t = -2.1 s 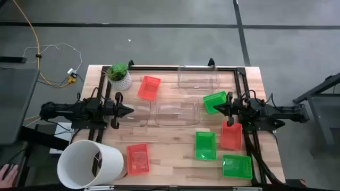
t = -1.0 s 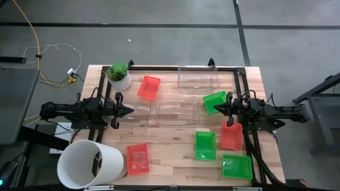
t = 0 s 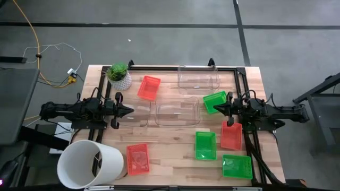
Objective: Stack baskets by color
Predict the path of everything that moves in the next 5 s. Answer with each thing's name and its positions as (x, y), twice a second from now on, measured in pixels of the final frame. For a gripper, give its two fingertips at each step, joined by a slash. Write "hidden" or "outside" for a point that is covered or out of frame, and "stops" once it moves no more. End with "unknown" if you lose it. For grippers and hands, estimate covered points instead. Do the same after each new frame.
robot's left gripper: (134, 111)/(134, 111) (134, 111)/(134, 111) (134, 111)/(134, 111) (134, 111)/(134, 111) (134, 111)/(134, 111) (134, 111)/(134, 111) (134, 111)/(134, 111) (134, 111)/(134, 111) (132, 104)/(132, 104) (138, 92)/(140, 96) (144, 86)/(147, 91)

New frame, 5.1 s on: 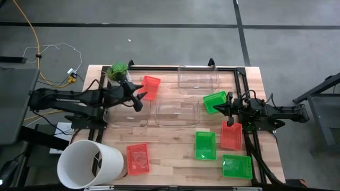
red plastic basket: (138, 159) (138, 159) (138, 159) (138, 159) (138, 159) (138, 159) (140, 160) (149, 157) (157, 112) (153, 76) (149, 76)
robot's left gripper: (144, 86)/(147, 92) (148, 91)/(150, 97) (152, 117)/(150, 125) (151, 149)/(146, 156) (151, 155)/(145, 159) (151, 151)/(145, 155) (149, 152)/(148, 152) (156, 150)/(156, 150) (157, 101)/(157, 101) (144, 70)/(144, 70) (139, 77)/(139, 77)

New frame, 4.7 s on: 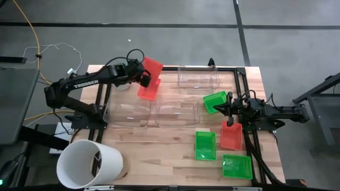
red plastic basket: (149, 71) (150, 80) (151, 86) stops
robot's left gripper: (140, 73)/(140, 73) (139, 81)/(139, 81) (142, 86)/(142, 86) (143, 87)/(143, 87) (142, 86)/(145, 87) (157, 78)/(161, 82) (159, 94)/(160, 102) (145, 107)/(145, 115) (142, 106)/(143, 114) stops
robot's right gripper: (213, 107)/(213, 107) (213, 107)/(213, 107) (213, 107)/(213, 107) (213, 107)/(213, 107) (213, 107)/(213, 107) (213, 107)/(213, 107) (213, 107)/(213, 107) (213, 107)/(213, 107) (213, 107)/(213, 107) (218, 100)/(218, 100) (213, 107)/(213, 107)

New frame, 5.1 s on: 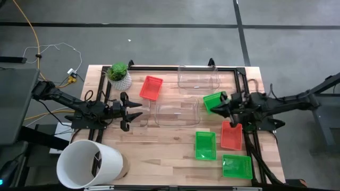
red plastic basket: (232, 135) (232, 135) (232, 135) (232, 135) (232, 135) (232, 136) (235, 136) (219, 129) (188, 109) (169, 102) (165, 99)
robot's left gripper: (142, 105)/(143, 112) (143, 106)/(143, 113) (143, 106)/(143, 113) (143, 106)/(143, 113) (143, 106)/(143, 114) (143, 107)/(143, 115) (143, 107)/(143, 115) (143, 107)/(143, 114) (143, 106)/(143, 113) (146, 99)/(148, 102) (151, 99)/(153, 103)
robot's right gripper: (209, 111)/(209, 111) (214, 127)/(214, 127) (225, 132)/(226, 131) (236, 134)/(242, 132) (237, 134)/(243, 132) (236, 135)/(242, 133) (242, 131)/(242, 130) (226, 121)/(226, 121) (197, 100)/(197, 100) (174, 97)/(174, 97) (171, 95)/(171, 95)

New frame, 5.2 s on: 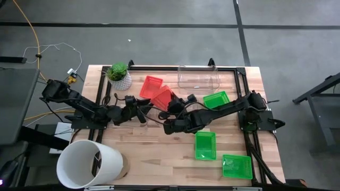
red plastic basket: (165, 99) (166, 96) (164, 96) (161, 96) (159, 97) (158, 99) (158, 99) (156, 94) (154, 88) (153, 84) (152, 82)
robot's left gripper: (152, 100)/(154, 103) (150, 98)/(153, 102) (151, 99)/(154, 102) (150, 96)/(153, 99) (152, 97)/(154, 99) (152, 98)/(153, 98) (149, 95)/(149, 95) (143, 86)/(143, 86) (142, 84)/(142, 84) (146, 75)/(146, 75) (146, 76)/(146, 76)
robot's right gripper: (172, 94)/(172, 94) (174, 92)/(174, 92) (171, 91)/(171, 91) (168, 93)/(168, 93) (167, 94)/(167, 94) (164, 100)/(169, 96) (176, 106)/(184, 98) (199, 108)/(207, 100) (196, 120)/(197, 115) (199, 116)/(199, 116) (199, 117)/(199, 117)

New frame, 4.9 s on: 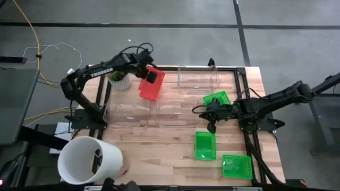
red plastic basket: (152, 81) (153, 86) (152, 90) (153, 90) stops
robot's left gripper: (145, 75)/(145, 75) (147, 79)/(147, 79) (146, 83)/(146, 83) (147, 83)/(148, 84) (150, 78)/(153, 80) (155, 77)/(156, 77) (149, 87)/(149, 87) (147, 85)/(147, 85) (151, 84)/(151, 84) (142, 94)/(142, 94) (139, 100)/(139, 100)
robot's right gripper: (199, 116)/(199, 116) (199, 117)/(199, 117) (199, 116)/(199, 116) (199, 115)/(199, 115) (199, 115)/(199, 115) (199, 115)/(199, 115) (199, 115)/(199, 115) (198, 115)/(198, 115) (198, 114)/(198, 114) (195, 110)/(195, 110) (193, 108)/(193, 108)

